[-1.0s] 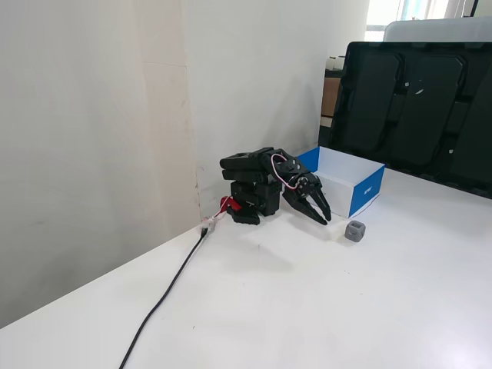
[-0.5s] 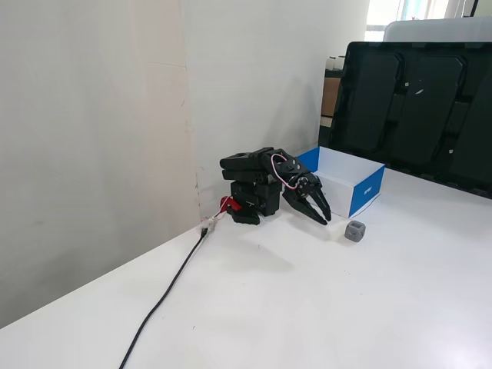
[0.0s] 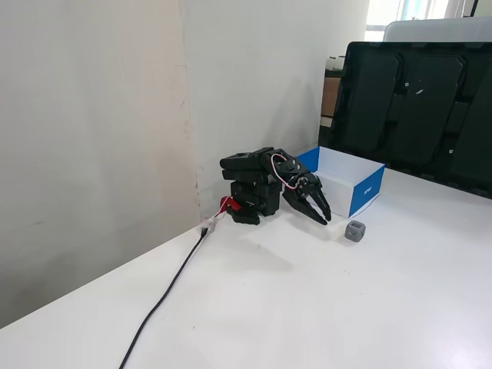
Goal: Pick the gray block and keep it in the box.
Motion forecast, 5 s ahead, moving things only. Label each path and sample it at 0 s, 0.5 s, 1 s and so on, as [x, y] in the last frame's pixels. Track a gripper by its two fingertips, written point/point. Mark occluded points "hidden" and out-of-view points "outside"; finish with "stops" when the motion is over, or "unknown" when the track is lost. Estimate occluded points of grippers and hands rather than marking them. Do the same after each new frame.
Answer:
gray block: [354, 231] [354, 231] [354, 231] [354, 231] [354, 232] [348, 217] [335, 176] hidden hidden hidden hidden
black robot gripper: [326, 224]/[330, 221] [324, 226]/[328, 222] [334, 214]/[339, 212] [339, 217]/[355, 215] [343, 231]/[368, 228] [339, 217]/[356, 214] [329, 178]/[338, 174] [342, 162]/[348, 158] [350, 175]/[354, 172] [342, 199]/[346, 195] [334, 222]/[338, 218]

